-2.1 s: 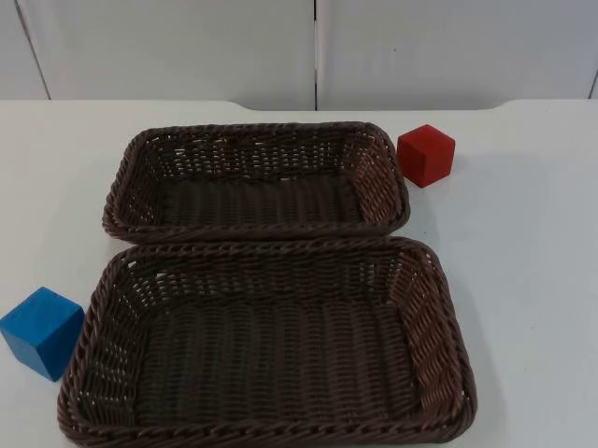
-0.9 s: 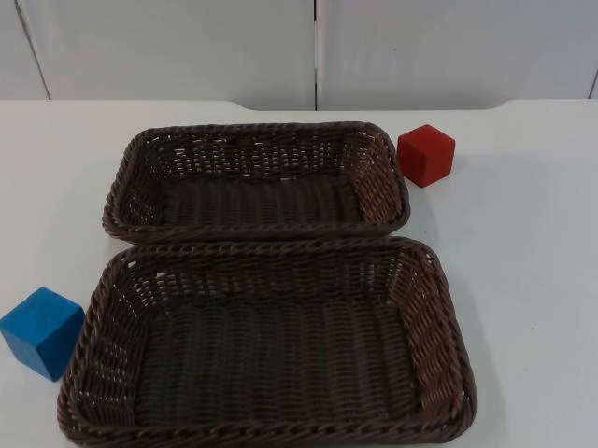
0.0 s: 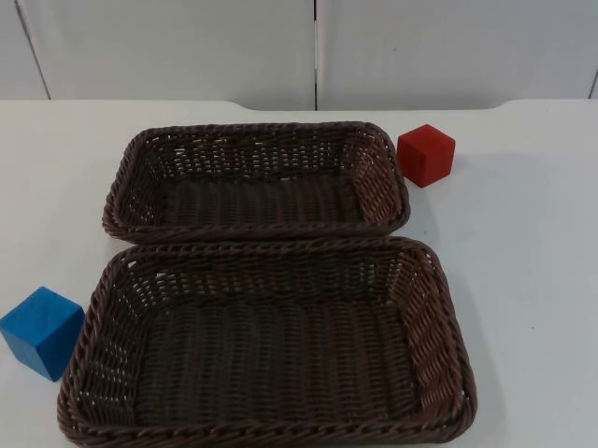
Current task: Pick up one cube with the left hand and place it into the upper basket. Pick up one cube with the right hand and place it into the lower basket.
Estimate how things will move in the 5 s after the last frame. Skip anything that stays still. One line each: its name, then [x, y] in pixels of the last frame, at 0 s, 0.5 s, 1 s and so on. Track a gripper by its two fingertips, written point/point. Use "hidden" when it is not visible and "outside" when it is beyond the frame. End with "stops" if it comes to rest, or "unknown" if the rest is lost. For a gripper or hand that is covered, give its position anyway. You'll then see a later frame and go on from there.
left gripper: outside [19, 42]/[0, 51] [84, 103]/[0, 109] [73, 123]/[0, 126] [79, 116]/[0, 118] [87, 122]/[0, 123] [80, 174]/[0, 175] [51, 225]/[0, 224] [23, 279]/[0, 276] [37, 343]/[0, 336] [50, 345]/[0, 336]

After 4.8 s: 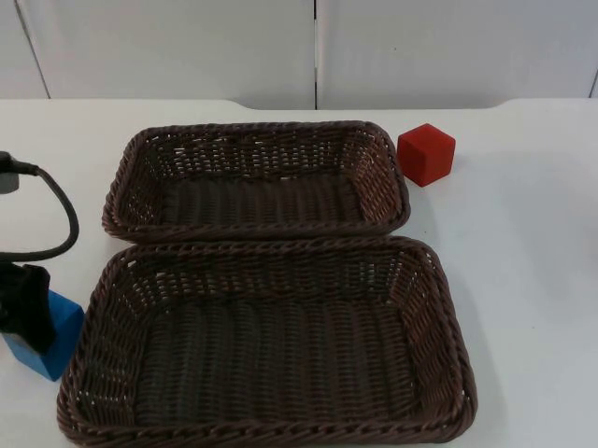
blue cube: [43, 333] [43, 332] [44, 331] [13, 290] hidden [0, 115] [0, 120] [0, 119] [13, 113] [77, 100] [142, 88]
left gripper: [46, 345]/[0, 340] [57, 345]/[0, 331] [64, 346]/[11, 326] [24, 305]/[3, 283] outside outside outside outside outside outside [163, 97]/[114, 83]

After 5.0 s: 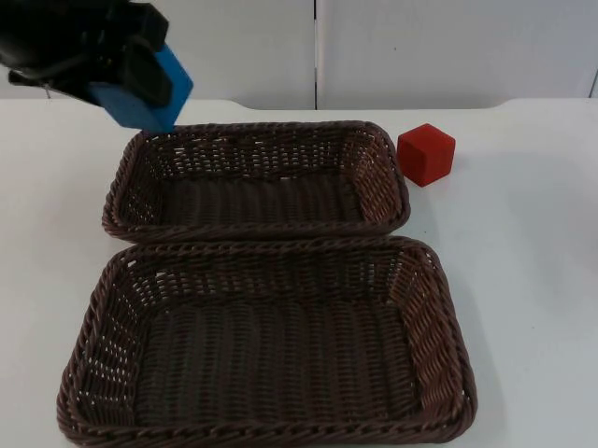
blue cube: [142, 88] [189, 123] [218, 157] [232, 179] [236, 184] stops
left gripper: [163, 97]/[114, 83] [208, 132]/[163, 118] [234, 166]/[194, 152] [246, 187]/[208, 175] [254, 192]/[206, 183] [274, 127]/[185, 126] [268, 33]/[170, 34] outside outside outside outside

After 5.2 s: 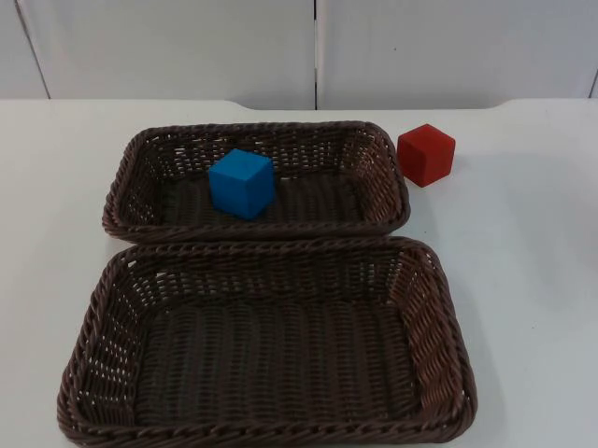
red cube: [426, 155] [426, 155] [426, 155] [426, 155] [426, 155] [426, 155] [428, 150] [437, 124] [447, 98] [483, 51] hidden
right gripper: outside outside outside outside outside outside [421, 156]/[446, 139] [426, 131]/[452, 114] [432, 107]/[457, 89] [465, 62]/[491, 42] outside

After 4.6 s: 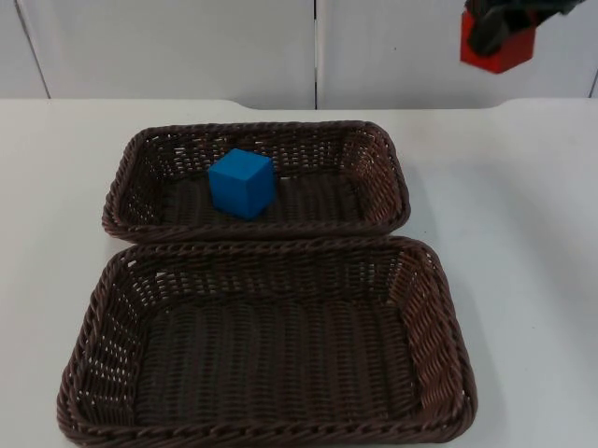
red cube: [498, 35] hidden hidden hidden [444, 77] [359, 188] [327, 241] [303, 301] [315, 339] [319, 344] [319, 344]
right gripper: [479, 47]/[505, 25] outside outside outside [423, 95]/[453, 61] [347, 212]/[371, 169] [315, 265]/[338, 223] [291, 323]/[314, 283] [294, 366]/[323, 313] [292, 335]/[329, 283] [288, 289]/[335, 241]

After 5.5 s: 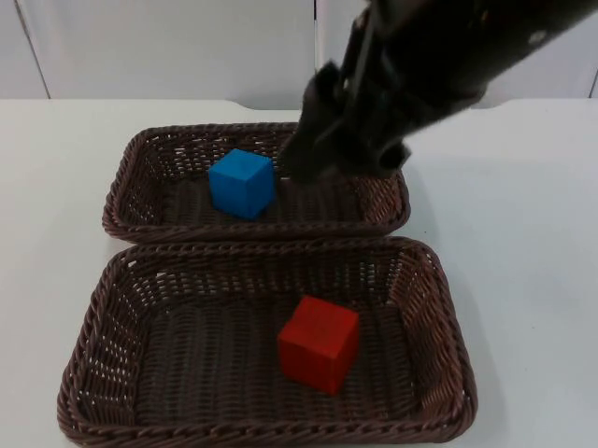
right gripper: [294, 174]/[342, 149] [376, 140]/[420, 119] outside outside outside outside outside outside outside outside outside

